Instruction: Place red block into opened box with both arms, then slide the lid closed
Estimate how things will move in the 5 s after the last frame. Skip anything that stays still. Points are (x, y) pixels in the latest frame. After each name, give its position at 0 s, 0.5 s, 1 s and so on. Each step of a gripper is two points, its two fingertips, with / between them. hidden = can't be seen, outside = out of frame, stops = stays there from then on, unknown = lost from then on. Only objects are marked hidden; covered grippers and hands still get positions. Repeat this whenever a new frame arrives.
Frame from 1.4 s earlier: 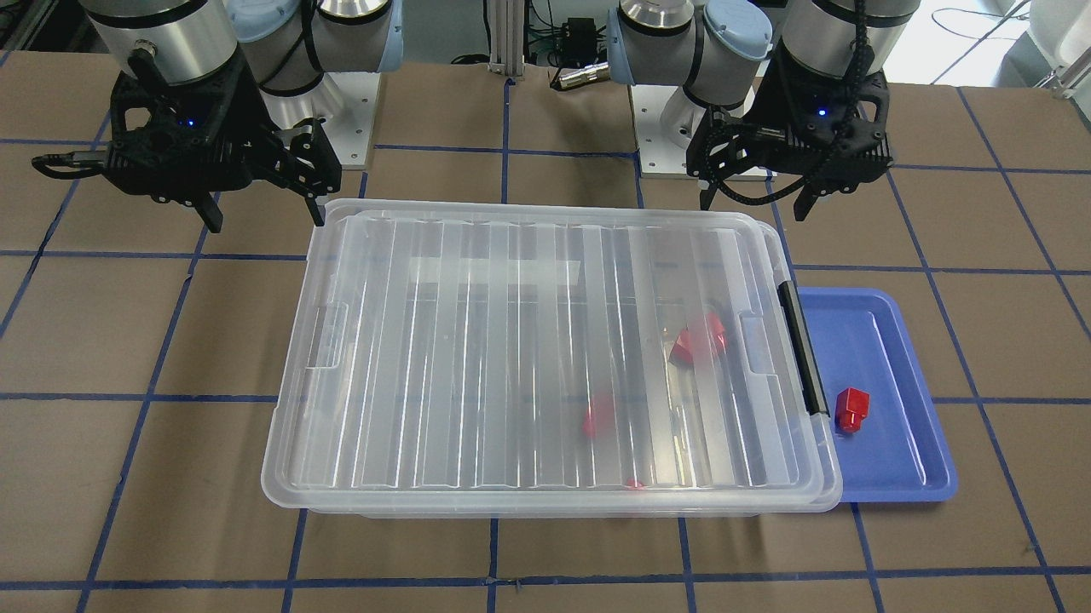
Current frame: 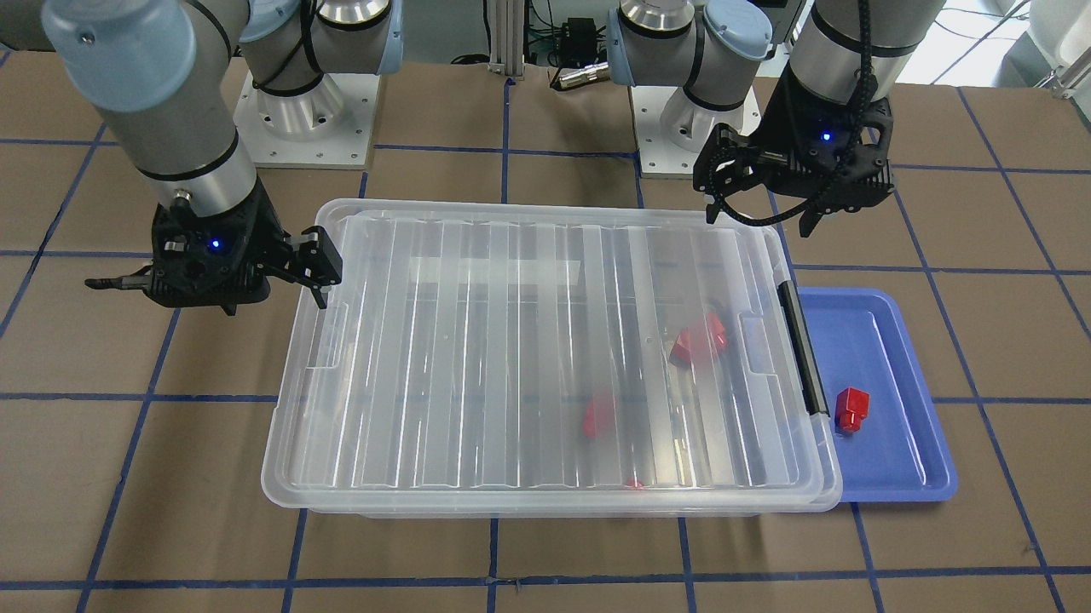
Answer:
clear plastic lid: (547, 354) (535, 354) (524, 354) (498, 354) (450, 354) (403, 354) (381, 353) (366, 352) stops
red block: (852, 409) (852, 409) (852, 409) (852, 409) (852, 409) (852, 409) (867, 409) (882, 410) (817, 403) (752, 395) (720, 392)
robot's left gripper: (797, 232)/(712, 219) (872, 265)/(789, 248) (951, 340)/(876, 312) (946, 404)/(885, 370) (908, 422)/(853, 391) (882, 416)/(832, 385) (862, 407)/(837, 392) (895, 405)/(874, 393) (885, 377)/(857, 365) (764, 369)/(737, 360) (733, 378)/(708, 371)
robot's right gripper: (319, 301)/(236, 306) (322, 332)/(244, 338) (307, 346)/(229, 351) (267, 349)/(187, 355) (215, 350)/(133, 356) (168, 350)/(82, 357) (133, 345)/(46, 353) (122, 334)/(29, 344) (220, 262)/(122, 272) (287, 222)/(195, 218) (291, 220)/(201, 214)

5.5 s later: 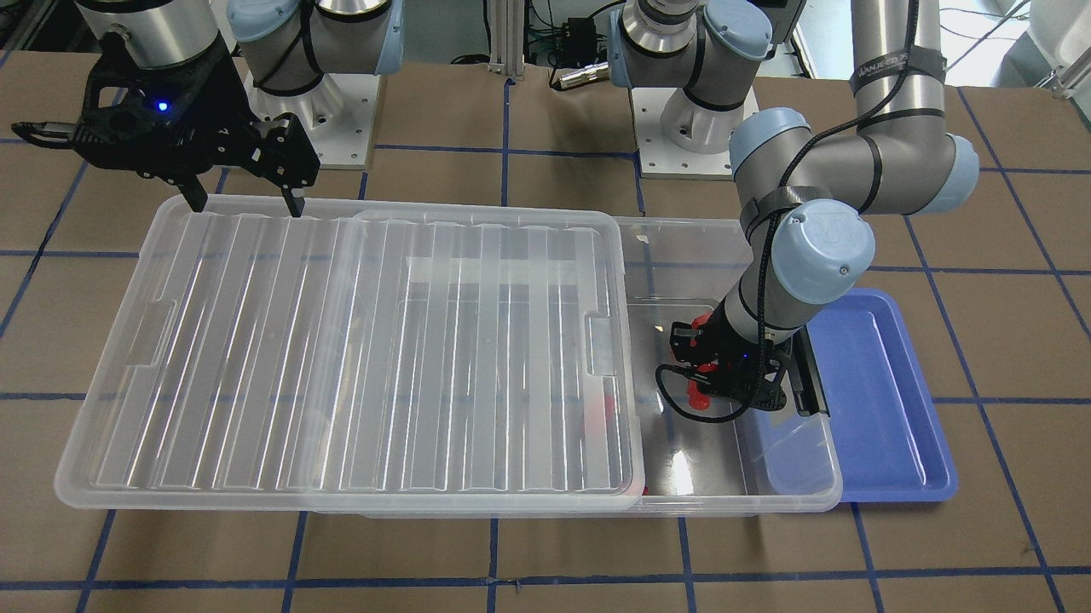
clear plastic lid: (366, 352) (366, 352) (366, 352) (366, 352) (366, 352) (366, 352) (366, 352) (382, 354) (427, 357) (473, 361) (509, 362)
red block: (701, 390) (693, 390) (685, 390) stops
robot's left gripper: (712, 375)/(689, 369) (702, 379)/(679, 374) (728, 381)/(669, 374) (742, 346)/(666, 333) (735, 268)/(648, 249) (814, 255)/(726, 242) (824, 250)/(738, 247) (815, 251)/(728, 245) (808, 246)/(719, 239) stops
robot's right gripper: (294, 213)/(205, 207) (295, 208)/(207, 203) (295, 208)/(207, 203) (267, 215)/(177, 211) (130, 225)/(38, 223) (99, 252)/(17, 255) (113, 273)/(34, 275) (124, 284)/(47, 288) (152, 305)/(75, 310) (224, 322)/(149, 325) (265, 321)/(190, 327)

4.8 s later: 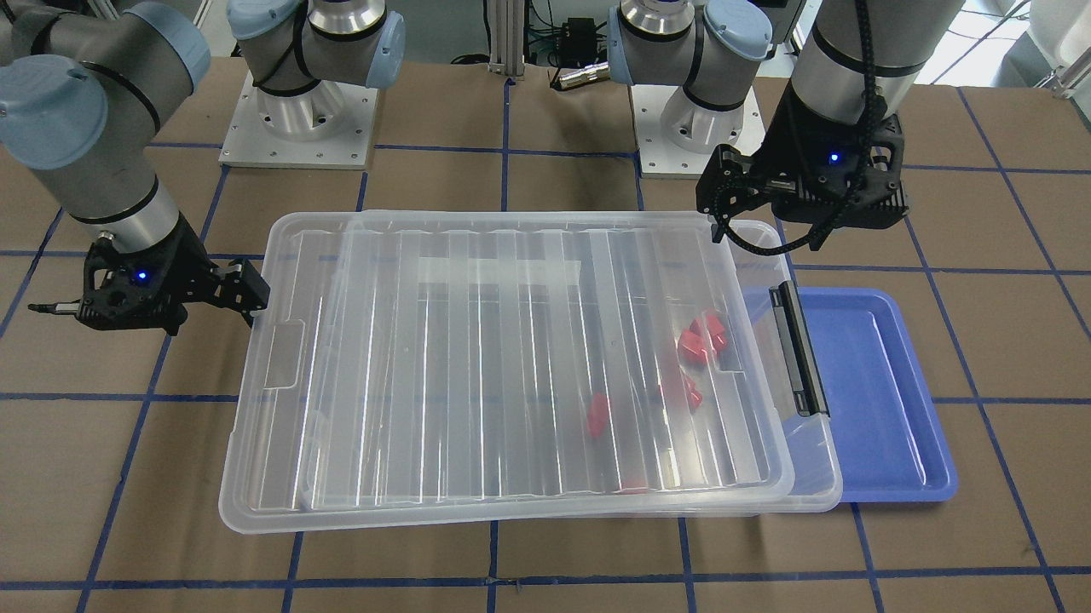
clear plastic lid: (499, 363) (522, 361) (539, 359) stops
robot's left gripper: (805, 244)/(717, 237) (805, 244)/(718, 237) (804, 244)/(717, 236) (805, 243)/(717, 235) (805, 242)/(717, 235) (808, 244)/(720, 237) (813, 228)/(724, 222) (809, 211)/(721, 205) stops
robot's right gripper: (252, 324)/(177, 328) (277, 319)/(202, 326) (285, 313)/(209, 321) (277, 305)/(199, 313) (263, 234)/(176, 242) (280, 191)/(191, 194) (282, 205)/(190, 206) stops

